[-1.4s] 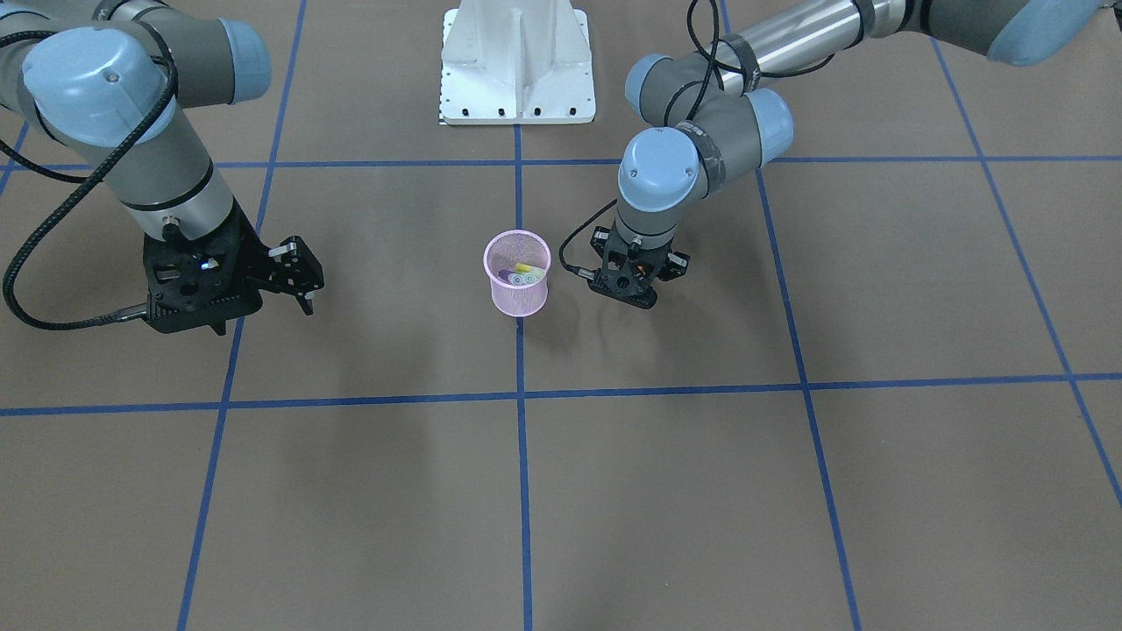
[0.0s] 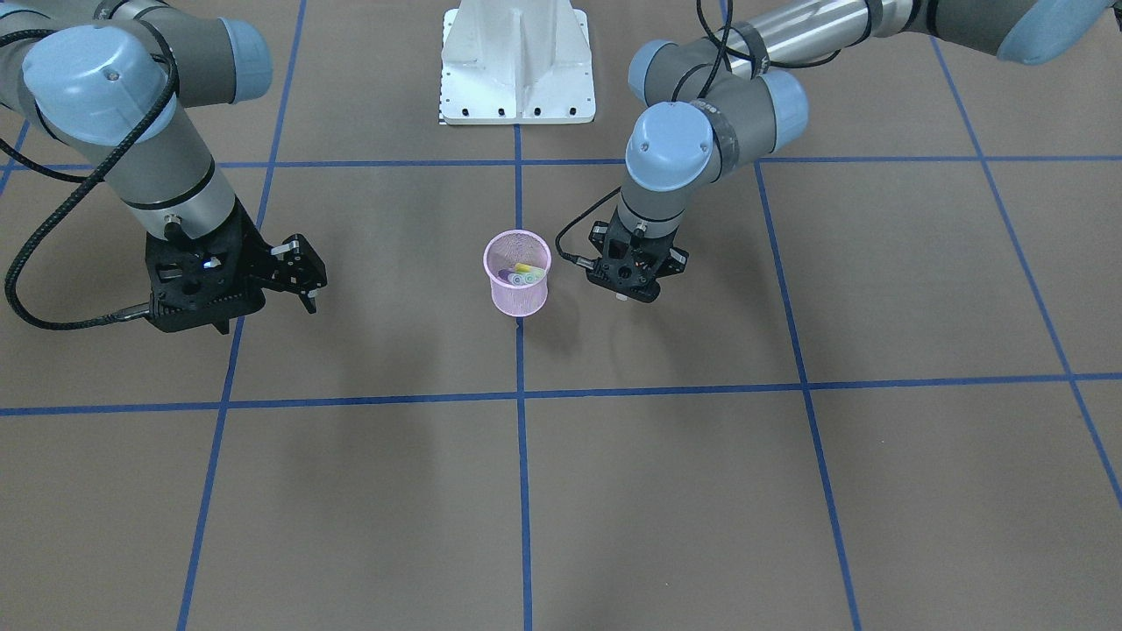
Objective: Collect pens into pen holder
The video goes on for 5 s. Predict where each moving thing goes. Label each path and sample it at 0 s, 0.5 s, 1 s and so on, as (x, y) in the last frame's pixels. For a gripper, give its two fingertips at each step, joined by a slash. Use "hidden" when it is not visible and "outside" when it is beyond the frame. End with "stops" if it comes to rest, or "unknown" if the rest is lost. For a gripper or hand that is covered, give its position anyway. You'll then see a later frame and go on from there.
orange highlighter pen: hidden hidden hidden (552, 263) (538, 264) (523, 264) (508, 265) stops
robot's left gripper: (635, 275)/(624, 271) (628, 265)/(616, 259) (580, 251)/(569, 243) (555, 262)/(544, 251) (523, 263)/(514, 252) (522, 262)/(513, 251) (522, 261)/(506, 242) (538, 266)/(496, 218) (670, 306)/(618, 264) (865, 329)/(805, 297) (1032, 321)/(964, 294)
robot's right gripper: (310, 309)/(231, 328) (307, 311)/(227, 330) (305, 312)/(225, 331) (304, 312)/(224, 331) (304, 312)/(224, 331) (303, 312)/(223, 331) (303, 312)/(223, 331) (292, 316)/(210, 336) (183, 331)/(93, 357) (12, 321)/outside outside

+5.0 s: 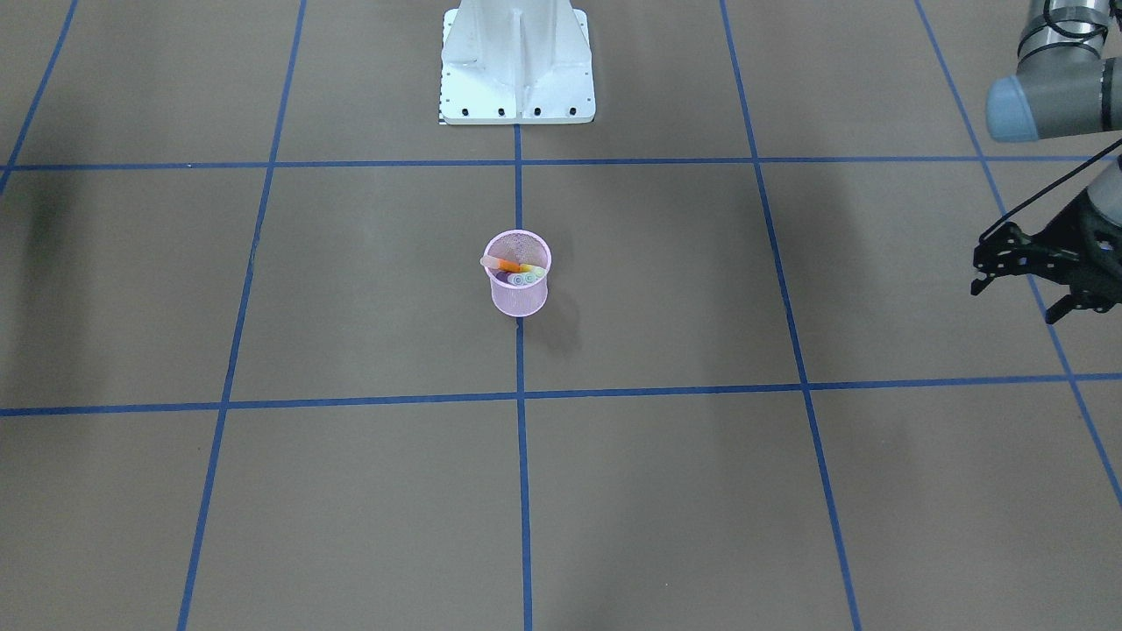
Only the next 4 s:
robot's left gripper: (1044, 319)/(976, 292) outside/(1115, 253) outside outside outside stops

